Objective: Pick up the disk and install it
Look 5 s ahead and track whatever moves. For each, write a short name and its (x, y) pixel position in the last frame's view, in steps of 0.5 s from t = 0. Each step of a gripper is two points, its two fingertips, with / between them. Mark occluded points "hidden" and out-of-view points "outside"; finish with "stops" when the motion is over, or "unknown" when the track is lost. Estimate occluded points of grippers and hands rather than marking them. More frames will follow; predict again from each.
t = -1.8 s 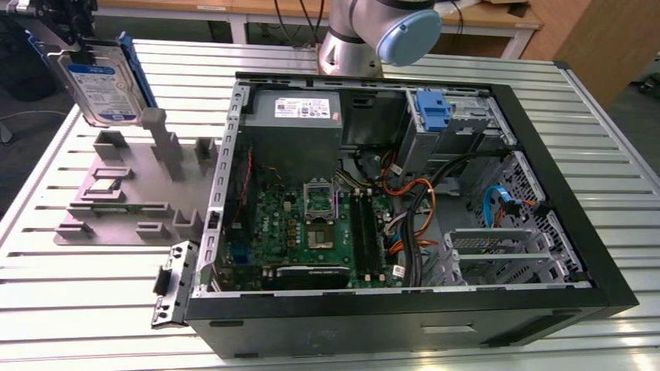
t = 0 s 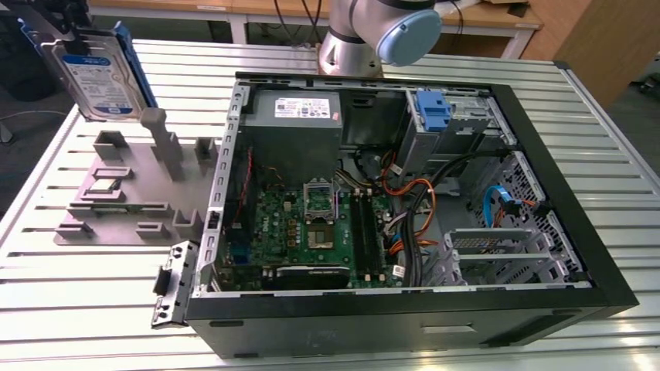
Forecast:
hard drive in blue caddy: (97, 74) (96, 73) (95, 71) (94, 70) (93, 69) (93, 67) (92, 66) (92, 66) (91, 64) (89, 60) (88, 57)
black robot gripper: (77, 53)/(80, 45) (76, 51)/(80, 44) (76, 49)/(79, 42) (75, 47)/(78, 40) (74, 46)/(77, 39) (73, 44)/(76, 37) (73, 44)/(76, 36) (72, 43)/(75, 36) (71, 41)/(74, 34) (68, 36)/(71, 29) (66, 31)/(69, 24)

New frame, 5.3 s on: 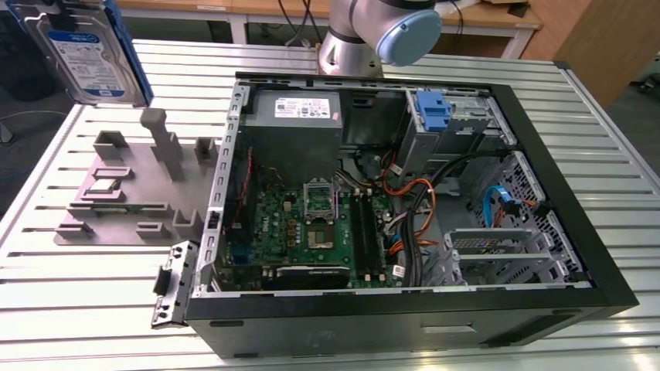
hard drive in blue caddy: (87, 55) (85, 51) (84, 48) (82, 45) (82, 44) (81, 43) (80, 41) (79, 38) (77, 34) (74, 28) (72, 23)
black robot gripper: (64, 29)/(67, 22) (62, 24)/(65, 17) (60, 21)/(63, 14) (58, 19)/(61, 11) (57, 17)/(60, 10) (56, 15)/(59, 8) (55, 13)/(58, 6) (53, 9)/(56, 3) outside outside outside

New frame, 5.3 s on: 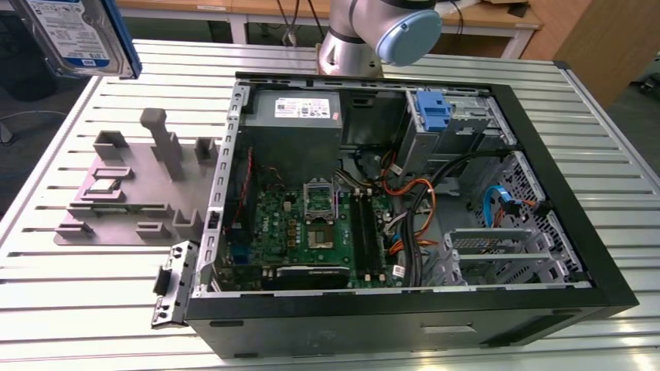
hard drive in blue caddy: (70, 20) (69, 18) (69, 17) (68, 14) (67, 10) (65, 7) (65, 7) (64, 6) stops

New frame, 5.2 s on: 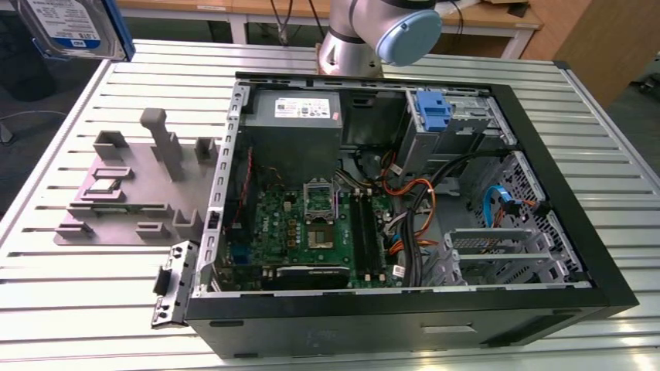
hard drive in blue caddy: (61, 1) (61, 1) (63, 1) (67, 1) (72, 1) (76, 1) (81, 1) (84, 1) stops

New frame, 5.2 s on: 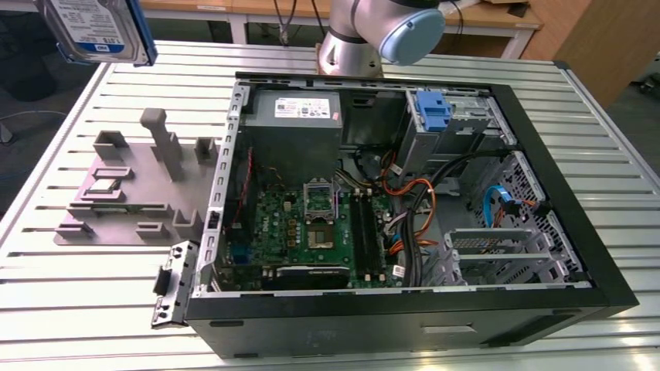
hard drive in blue caddy: (87, 3) (92, 3) (99, 3) (105, 3) (109, 3) (113, 3) (116, 3) (120, 3) (123, 3) (127, 4) (132, 4)

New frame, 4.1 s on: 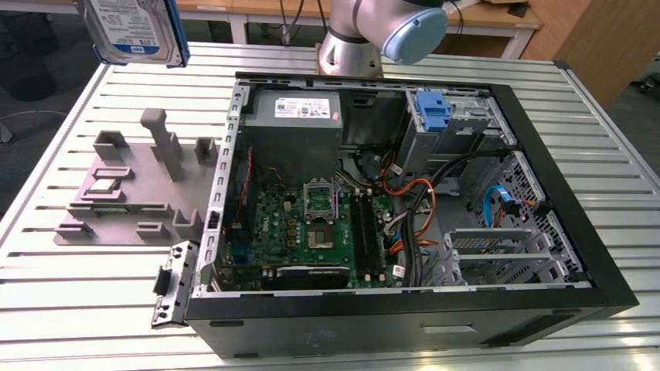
hard drive in blue caddy: (124, 3) (128, 4) (132, 4) (136, 4) (140, 4) (145, 4) (151, 4) (156, 4) (161, 5) (166, 5) (170, 5)

